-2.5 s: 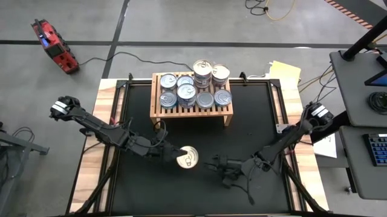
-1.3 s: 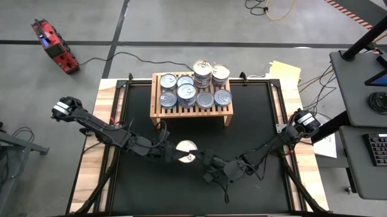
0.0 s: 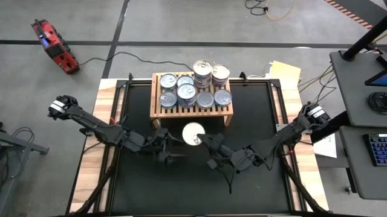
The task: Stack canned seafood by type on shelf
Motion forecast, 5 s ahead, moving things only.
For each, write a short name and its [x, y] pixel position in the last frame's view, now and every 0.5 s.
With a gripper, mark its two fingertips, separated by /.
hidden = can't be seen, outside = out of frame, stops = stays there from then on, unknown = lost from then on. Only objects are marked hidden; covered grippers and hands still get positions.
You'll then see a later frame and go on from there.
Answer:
gold-lidded seafood can: [193, 134] [206, 110] [215, 79] [220, 77] [221, 75] [221, 73] stops
left gripper: [184, 142]/[188, 156] [183, 139]/[184, 155] [173, 124]/[180, 137] stops
right gripper: [197, 135]/[198, 140] [212, 108]/[211, 118] [220, 77]/[215, 87] [220, 71]/[218, 83] [221, 69]/[218, 81] [221, 68]/[219, 80] stops

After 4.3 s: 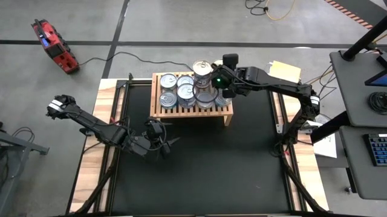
left gripper: [173, 124]/[180, 137] [173, 124]/[181, 137] [173, 124]/[181, 137] [173, 124]/[181, 137] [173, 124]/[181, 137] [176, 125]/[183, 139] [182, 127]/[189, 142] [189, 129]/[194, 145] [194, 125]/[198, 142] [195, 121]/[198, 139] [189, 120]/[191, 138]
right gripper: [221, 64]/[219, 76] [221, 65]/[219, 76] [221, 65]/[219, 77] [222, 66]/[219, 77] [224, 70]/[221, 83] [226, 84]/[222, 97] [223, 100]/[220, 114] [220, 117]/[217, 131] [216, 128]/[216, 142] [215, 132]/[216, 145] [216, 131]/[219, 144]

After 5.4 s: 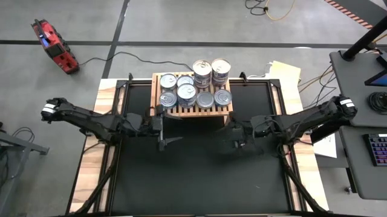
left gripper: [183, 119]/[183, 137] [163, 115]/[165, 132] [153, 113]/[153, 130] [147, 112]/[147, 128] [147, 112]/[147, 128] [148, 113]/[150, 128] [150, 114]/[151, 129] [151, 115]/[152, 130] [152, 116]/[154, 131] [154, 117]/[155, 132] [155, 118]/[156, 132]
right gripper: [218, 131]/[222, 143] [238, 124]/[241, 138] [252, 120]/[255, 131] [256, 119]/[258, 128] [251, 123]/[253, 129] [249, 125]/[250, 130] stops

